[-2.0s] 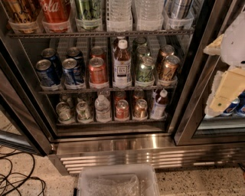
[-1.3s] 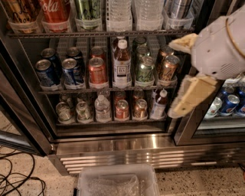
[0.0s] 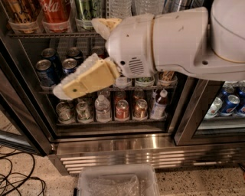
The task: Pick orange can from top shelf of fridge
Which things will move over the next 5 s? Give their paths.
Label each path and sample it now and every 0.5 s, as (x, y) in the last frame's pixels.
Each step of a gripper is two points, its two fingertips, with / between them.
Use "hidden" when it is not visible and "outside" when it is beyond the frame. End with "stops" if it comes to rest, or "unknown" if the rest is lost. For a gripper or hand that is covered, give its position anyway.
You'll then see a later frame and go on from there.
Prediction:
robot gripper: (93, 21)/(55, 93) (85, 19)/(43, 93) (77, 22)/(30, 102) (37, 39)/(0, 129) (32, 59)/(0, 139) (32, 69)/(0, 137) (19, 58)/(0, 120) (5, 47)/(0, 103) (1, 31)/(0, 78) (19, 34)/(0, 74) (38, 39)/(0, 74)

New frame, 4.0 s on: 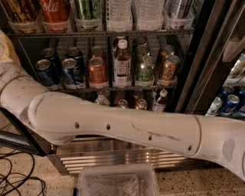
robot gripper: (1, 31)/(0, 78) (19, 34)/(0, 74) (38, 39)/(0, 74) (51, 44)/(0, 75) (51, 44)/(0, 71) (49, 43)/(0, 64) (41, 39)/(0, 56) (32, 32)/(0, 47) (28, 23)/(0, 39) (24, 13)/(0, 28) (24, 4)/(0, 17)

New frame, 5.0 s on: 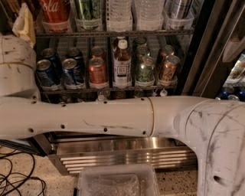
robot gripper: (24, 4)/(0, 17) (25, 8)/(0, 18) (26, 12)/(0, 19) (29, 20)/(0, 20) (28, 15)/(0, 16) (24, 10)/(0, 14) (27, 7)/(0, 10) (31, 3)/(0, 5) (34, 1)/(0, 2) stops

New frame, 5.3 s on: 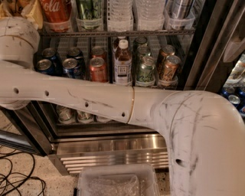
orange LaCroix can: (21, 10) (20, 8) (19, 5) hidden hidden hidden (17, 15) (44, 40) (54, 53) (72, 60) (105, 59)
robot gripper: (34, 0)/(0, 0) (33, 0)/(0, 0) (33, 0)/(0, 0) outside outside (16, 0)/(0, 0) (37, 5)/(0, 12) (63, 31)/(24, 39) (73, 41)/(34, 54) (90, 45)/(51, 62) (122, 42)/(84, 59)

